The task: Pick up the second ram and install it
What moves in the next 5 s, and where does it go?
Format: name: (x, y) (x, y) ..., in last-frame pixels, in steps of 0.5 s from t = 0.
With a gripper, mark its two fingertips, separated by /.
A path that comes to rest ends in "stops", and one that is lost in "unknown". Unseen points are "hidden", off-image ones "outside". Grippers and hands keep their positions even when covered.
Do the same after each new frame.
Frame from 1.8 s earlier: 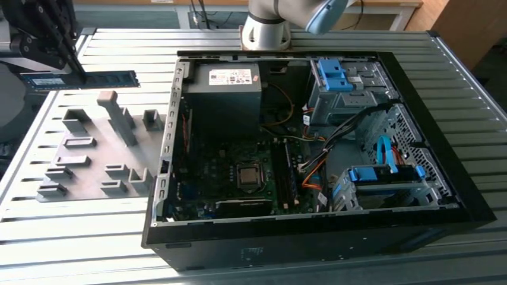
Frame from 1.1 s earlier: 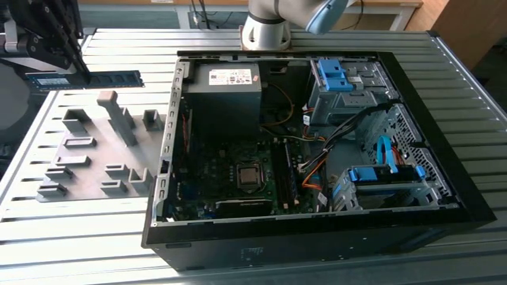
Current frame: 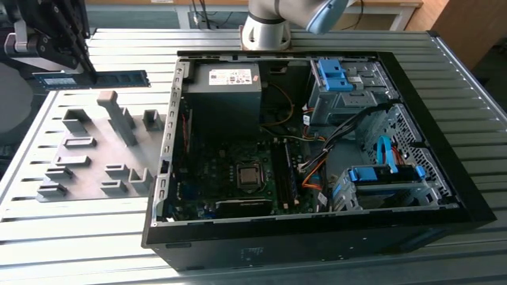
blue RAM stick: (93, 80) (97, 80) (101, 80) (104, 80) (108, 80) (112, 80) (115, 80) (119, 80) (123, 80) (126, 80) (130, 79)
gripper: (94, 84)/(93, 86) (98, 84)/(97, 86) (102, 84)/(101, 86) (105, 84)/(104, 86) (109, 84)/(108, 86) (112, 84)/(111, 86) (116, 84)/(115, 86) (119, 84)/(119, 86) (123, 84)/(122, 86) (127, 84)/(126, 86) (130, 84)/(130, 86)

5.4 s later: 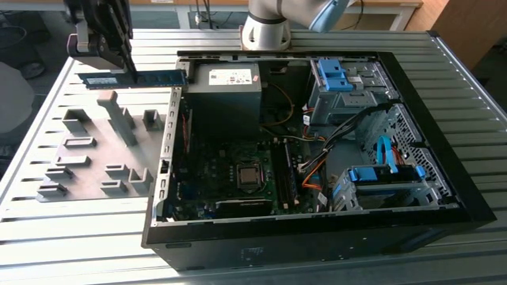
blue RAM stick: (133, 79) (137, 79) (140, 79) (143, 79) (146, 79) (149, 79) (152, 79) (155, 79) (157, 79) (160, 79) (162, 79)
gripper: (133, 84)/(133, 86) (137, 84)/(136, 86) (140, 84)/(140, 86) (143, 84)/(143, 86) (146, 84)/(145, 86) (148, 84)/(148, 86) (151, 84)/(150, 86) (153, 84)/(153, 86) (156, 84)/(155, 86) (158, 84)/(158, 86) (161, 84)/(160, 86)

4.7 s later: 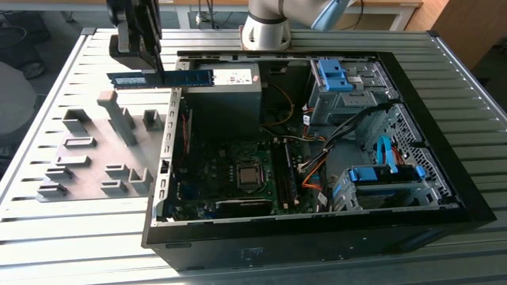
blue RAM stick: (161, 79) (164, 79) (166, 79) (169, 79) (172, 79) (176, 79) (181, 79) (184, 79) (187, 79) (191, 79) (195, 80)
gripper: (159, 84)/(159, 86) (162, 84)/(161, 86) (164, 84)/(164, 86) (167, 84)/(167, 86) (170, 84)/(170, 86) (174, 84)/(174, 86) (178, 84)/(178, 86) (181, 84)/(181, 86) (183, 84)/(183, 86) (187, 84)/(187, 86) (191, 84)/(191, 86)

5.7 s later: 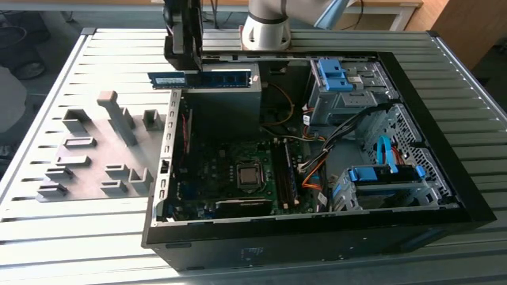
blue RAM stick: (200, 80) (207, 80) (214, 80) (221, 80) (228, 80) (236, 80) (246, 80) (256, 80) (266, 80) (274, 80) (283, 80)
gripper: (197, 84)/(197, 86) (203, 84)/(203, 86) (209, 84)/(209, 86) (216, 84)/(216, 86) (223, 84)/(223, 86) (231, 84)/(231, 86) (241, 84)/(241, 86) (251, 84)/(251, 86) (261, 83)/(262, 86) (272, 83)/(273, 85) (281, 83)/(281, 85)

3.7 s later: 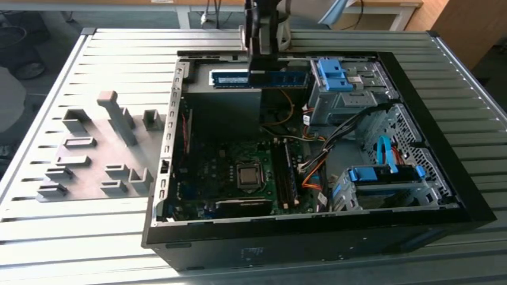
blue RAM stick: (261, 80) (269, 80) (278, 80) (287, 80) stops
gripper: (255, 83)/(255, 86) (266, 83)/(266, 85) (276, 83)/(277, 85) (282, 83)/(282, 85) stops

